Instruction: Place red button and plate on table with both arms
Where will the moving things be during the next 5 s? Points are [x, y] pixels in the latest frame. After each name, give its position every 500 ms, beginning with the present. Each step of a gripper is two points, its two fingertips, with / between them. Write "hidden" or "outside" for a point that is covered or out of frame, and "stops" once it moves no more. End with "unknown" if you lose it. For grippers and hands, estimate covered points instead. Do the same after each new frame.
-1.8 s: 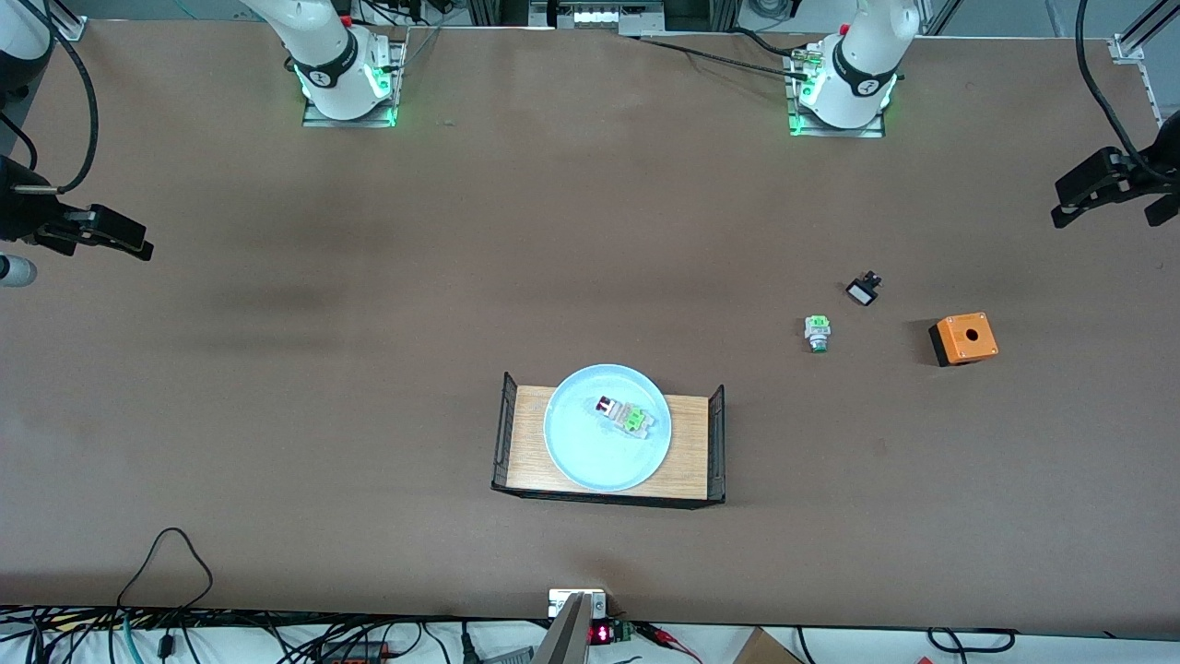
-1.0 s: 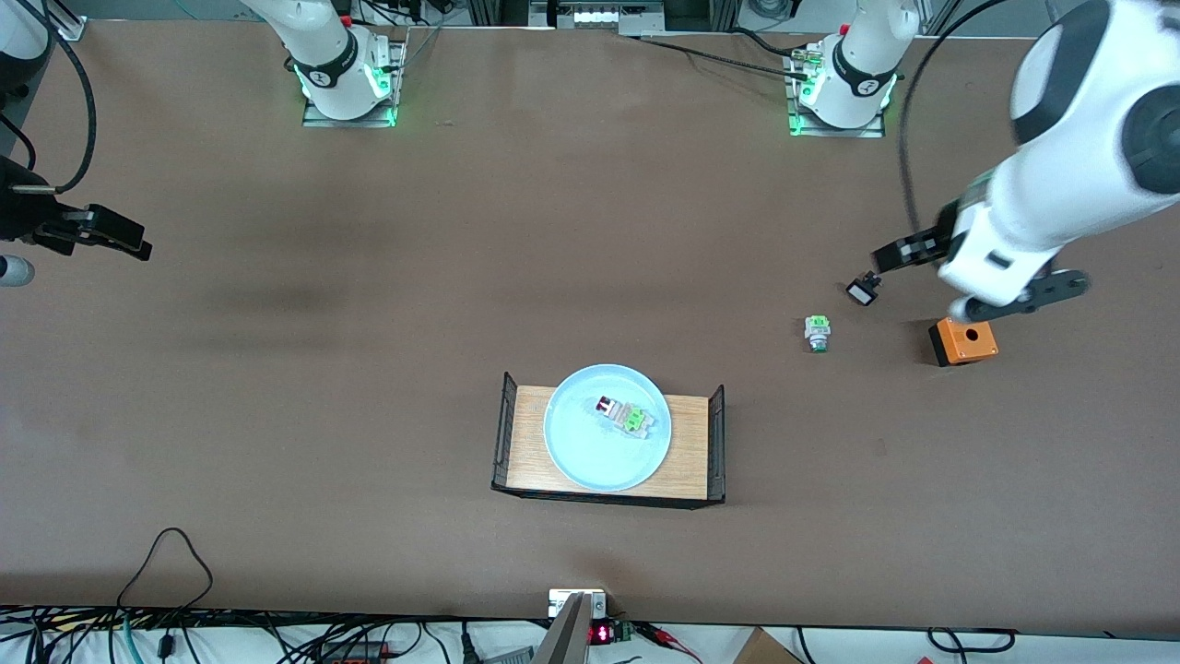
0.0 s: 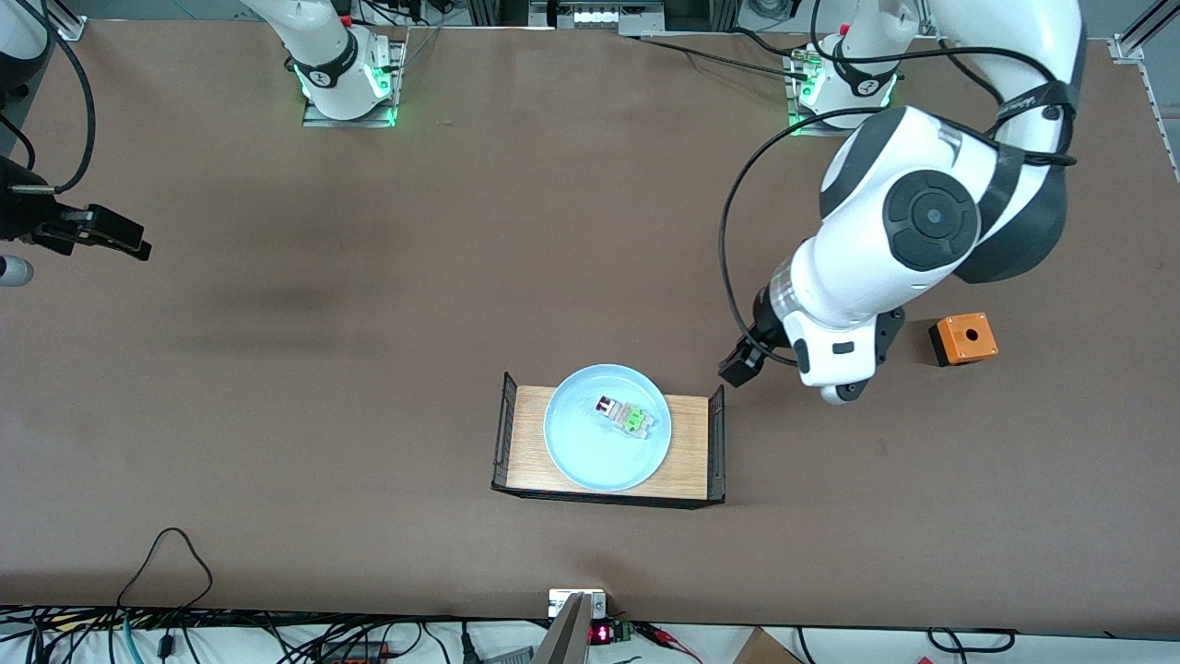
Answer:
red button with white and green body: [623, 415] [623, 415] [623, 415] [623, 415] [623, 415] [623, 415] [626, 418] [667, 389] [778, 365] [891, 356] [938, 364]
robot's left gripper: [726, 368]/[762, 316] [669, 402]/[700, 350] [632, 422]/[663, 374] [619, 436]/[648, 390] [615, 446]/[644, 400] [614, 442]/[635, 410] [624, 436]/[638, 416] [656, 398]/[676, 377] [771, 377]/[797, 361] [882, 362]/[909, 353] [936, 376]/[961, 373]
robot's right gripper: [74, 249]/[145, 254] [73, 248]/[144, 254] [73, 249]/[144, 254] [73, 248]/[143, 254] [73, 248]/[143, 254] [73, 248]/[143, 254] [72, 248]/[143, 254] [72, 248]/[143, 254] [73, 251]/[143, 257] [86, 259]/[157, 263] [146, 254]/[211, 264]

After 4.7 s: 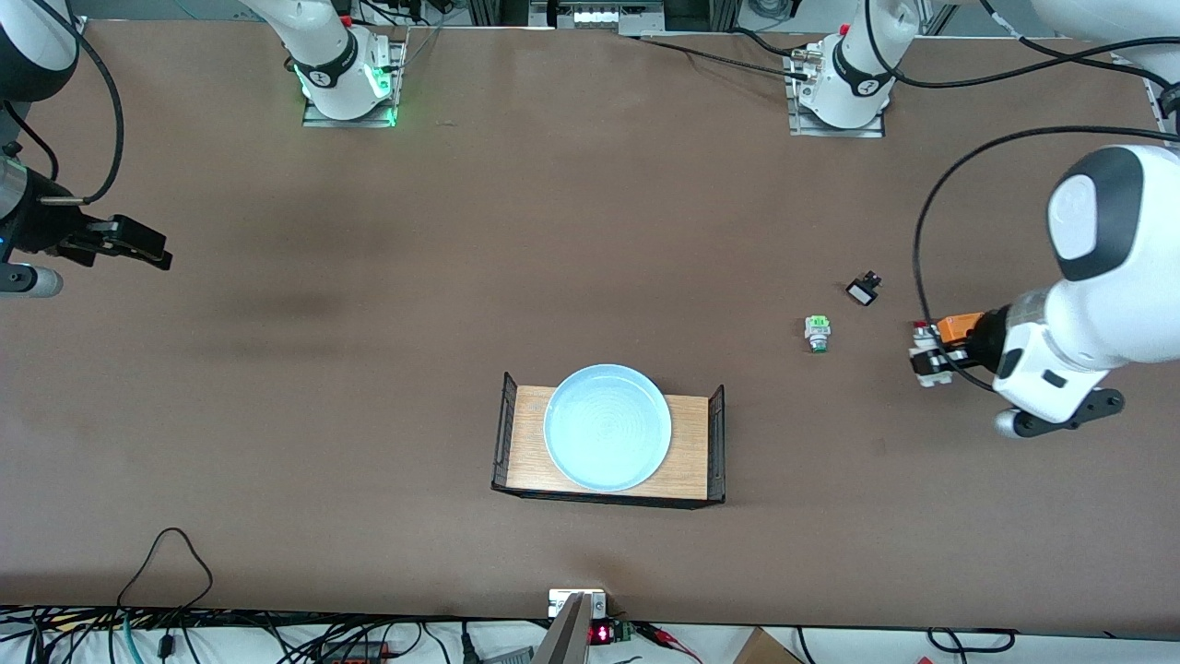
red button with white and green body: [929, 354] [941, 369] [918, 379] [895, 390] stops
robot's left gripper: [915, 365]/[942, 357] [932, 380]/[956, 377] [894, 397]/[917, 394] [880, 401]/[901, 399] [877, 401]/[902, 400] [881, 399]/[930, 401] [946, 362]/[1005, 362] [964, 325]/[1027, 320] [989, 287]/[1056, 281] [1003, 259]/[1074, 256] [1026, 234]/[1102, 234]
robot's right gripper: [96, 260]/[166, 263] [184, 248]/[249, 259] [289, 233]/[354, 245] [351, 225]/[416, 233] [417, 224]/[479, 239] [465, 259]/[517, 288] [516, 281]/[555, 320] [551, 308]/[583, 351] [552, 324]/[582, 367] [551, 338]/[580, 381] [552, 351]/[580, 394]

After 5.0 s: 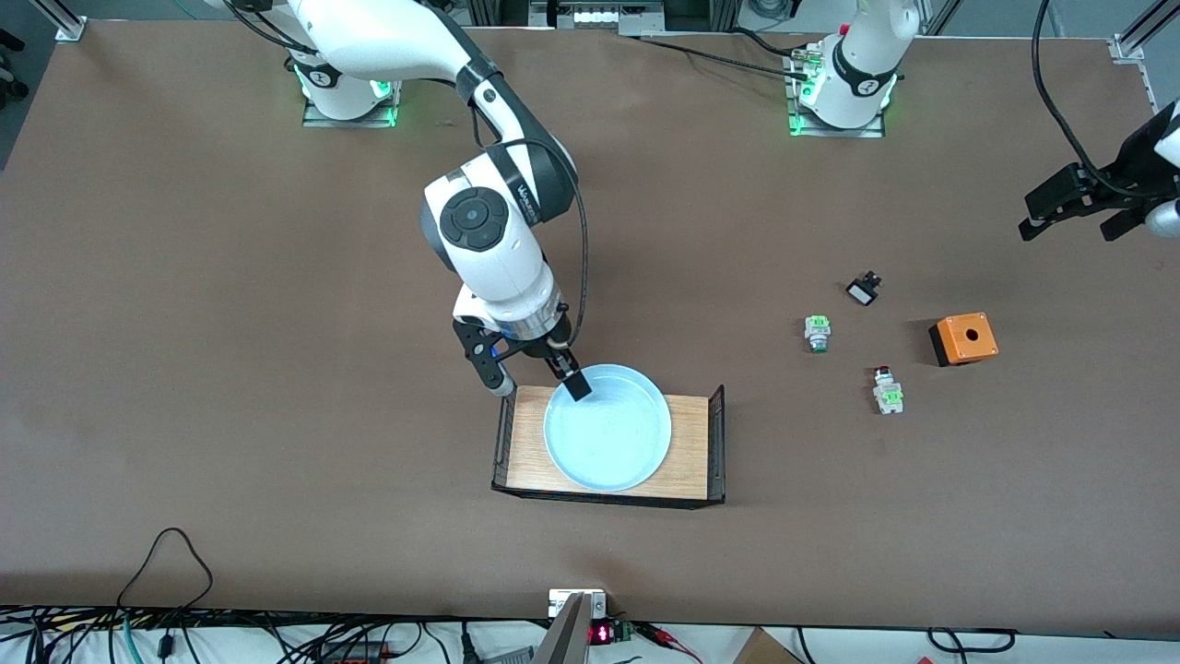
light blue plate: [607, 428] [607, 428] [605, 425] [602, 429] [609, 427] [558, 398] [473, 369] [389, 344] [326, 321] [298, 303] [304, 291]
robot's right gripper: [552, 351]/[580, 393] [554, 362]/[577, 398] [562, 377]/[570, 389] [571, 381]/[571, 382] [581, 373]/[581, 374] [510, 349]/[511, 350] [417, 331]/[418, 332] [328, 318]/[330, 319] [264, 308]/[265, 308] [239, 297]/[240, 297] [254, 290]/[255, 290]

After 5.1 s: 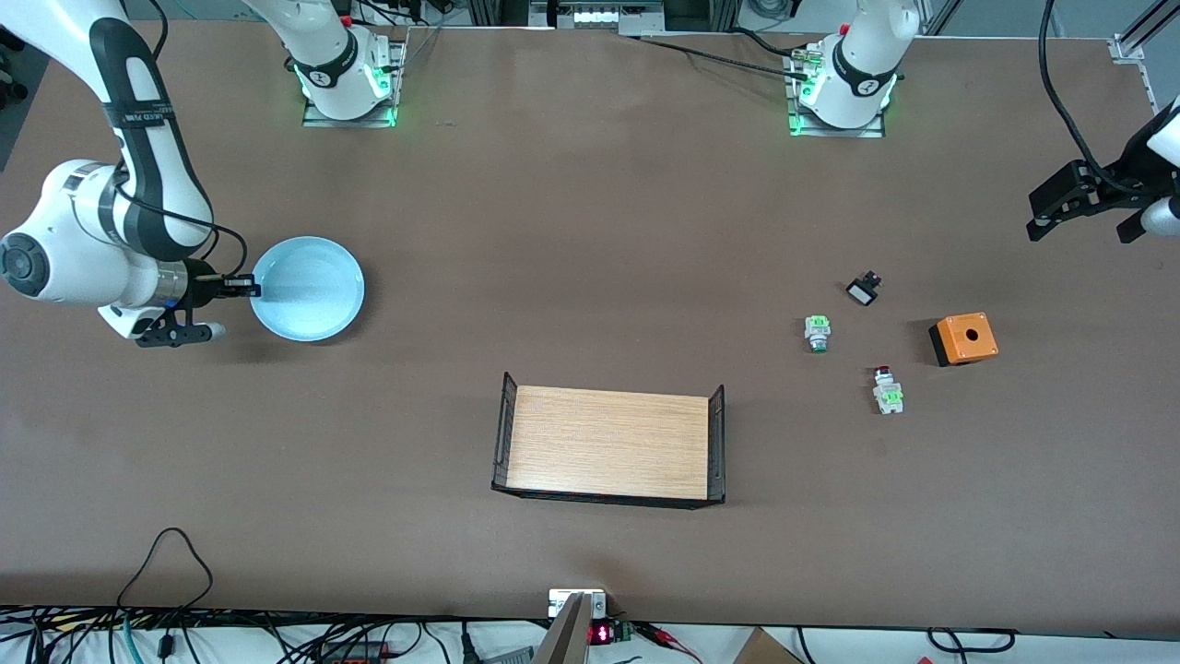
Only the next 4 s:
robot's right gripper: [254, 291]/[255, 290] [266, 298]/[267, 298] [251, 308]/[272, 305] [230, 315]/[278, 313] [206, 304]/[261, 308] [137, 297]/[205, 304] [47, 290]/[116, 303] [73, 280]/[142, 286] [72, 268]/[142, 275]

